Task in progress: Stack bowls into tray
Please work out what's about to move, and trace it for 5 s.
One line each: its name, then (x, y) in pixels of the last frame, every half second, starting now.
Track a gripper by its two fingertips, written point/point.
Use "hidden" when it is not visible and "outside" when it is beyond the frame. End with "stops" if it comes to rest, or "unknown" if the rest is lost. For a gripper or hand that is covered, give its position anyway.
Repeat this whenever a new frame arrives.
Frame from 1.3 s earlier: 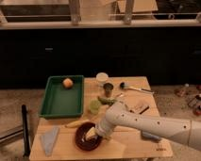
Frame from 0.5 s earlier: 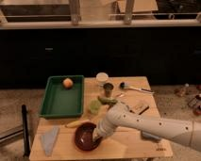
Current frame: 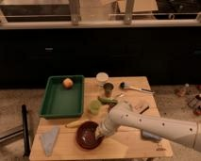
dark red bowl: (90, 135) (89, 132) (88, 128) (87, 125) (87, 122) (86, 118) (85, 115) (84, 111) (83, 109) (80, 107) (78, 106)
robot's right gripper: (98, 138)/(97, 138) (100, 135)/(99, 135) (103, 133)/(102, 133) (104, 130)/(103, 130) (102, 127)/(101, 126) (101, 123)/(100, 122) (99, 118)/(98, 118) (96, 114)/(95, 113) (94, 109)/(92, 109) (90, 105)/(89, 105) (85, 102)/(84, 102)

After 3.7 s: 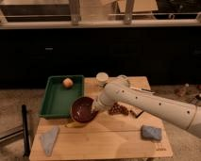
dark red bowl: (84, 110) (82, 108) (79, 107) (77, 105) (74, 103) (71, 101) (69, 100) (66, 98) (64, 96) (61, 95) (61, 95)
robot's right gripper: (94, 112)/(93, 111) (91, 107)/(90, 107) (88, 104)/(87, 104) (85, 101)/(83, 101) (80, 98)/(79, 98) (76, 96)/(75, 96) (72, 94)/(71, 94) (70, 91)/(68, 92) (68, 91)/(67, 91) (68, 90)/(66, 90) (71, 93)/(70, 93)

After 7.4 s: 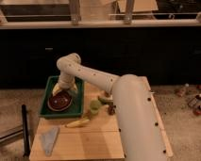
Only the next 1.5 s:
robot's right gripper: (73, 93)/(53, 95) (71, 91)/(50, 93) (71, 91)/(50, 93) (66, 89)/(47, 91)

